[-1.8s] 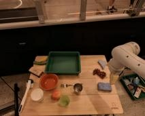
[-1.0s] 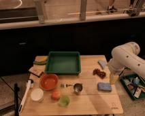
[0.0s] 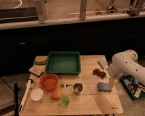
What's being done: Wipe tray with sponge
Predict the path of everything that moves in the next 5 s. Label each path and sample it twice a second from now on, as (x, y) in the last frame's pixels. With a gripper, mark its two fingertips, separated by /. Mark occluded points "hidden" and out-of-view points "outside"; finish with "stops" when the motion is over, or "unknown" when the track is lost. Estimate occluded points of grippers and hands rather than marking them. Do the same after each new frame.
blue sponge: (105, 87) (105, 87) (105, 87) (105, 87) (105, 87) (104, 87) (104, 86) (102, 84) (97, 80) (92, 76) (88, 72)
robot's right gripper: (110, 87)/(107, 72) (110, 90)/(106, 75) (109, 93)/(105, 78) (106, 94)/(103, 80) (105, 94)/(102, 82) (104, 93)/(102, 83) (103, 89)/(101, 84) (100, 84)/(100, 83) (93, 80)/(93, 78) (91, 76)/(90, 75) (84, 71)/(84, 69)

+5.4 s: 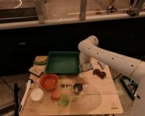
blue sponge: (86, 67) (81, 64) (79, 62) (76, 61) (73, 61) (72, 62) (71, 62) (71, 62) (71, 63) stops
robot's right gripper: (82, 67)/(82, 66) (79, 63)/(78, 62) (74, 62)/(74, 61) (73, 62)/(72, 60) (70, 62)/(70, 61) (69, 62)/(68, 61) (69, 63)/(68, 61) (68, 63)/(68, 62) (69, 64)/(67, 62) stops

